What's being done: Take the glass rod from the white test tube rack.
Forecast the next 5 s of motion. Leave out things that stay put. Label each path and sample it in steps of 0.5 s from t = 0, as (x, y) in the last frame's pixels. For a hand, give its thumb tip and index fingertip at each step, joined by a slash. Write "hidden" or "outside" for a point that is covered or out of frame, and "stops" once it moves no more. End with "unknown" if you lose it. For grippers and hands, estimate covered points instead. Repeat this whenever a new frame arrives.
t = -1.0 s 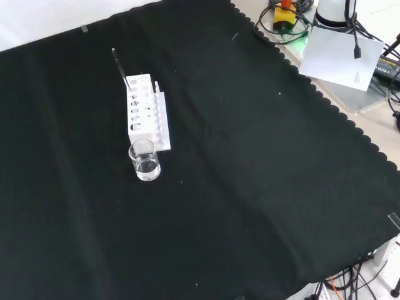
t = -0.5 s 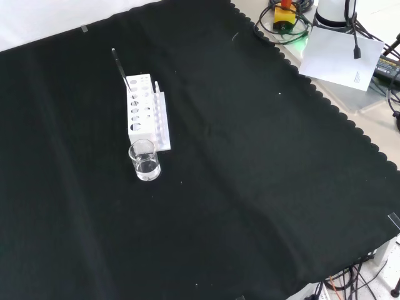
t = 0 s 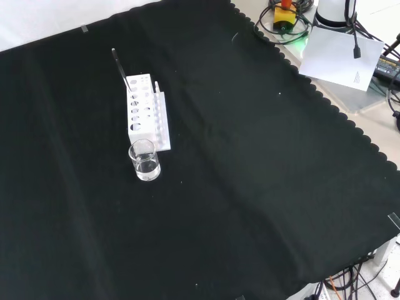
white five-fingered robot hand: outside outside outside outside (139, 21)/(94, 11) (132, 46)/(87, 37) (130, 56)/(89, 51) (129, 58)/(97, 56) (127, 59)/(107, 59) (122, 60)/(112, 60) (123, 59)/(113, 59)

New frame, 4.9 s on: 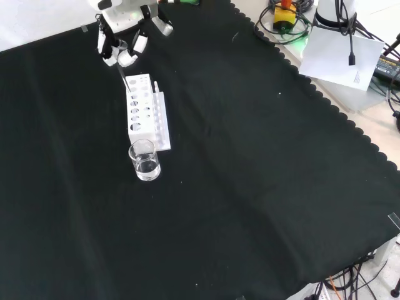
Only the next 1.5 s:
glass rod: (125, 79) (127, 72) (126, 58) (132, 42)
white five-fingered robot hand: (123, 61)/(112, 62) (126, 48)/(116, 47) (129, 29)/(118, 28) (137, 12)/(125, 10)

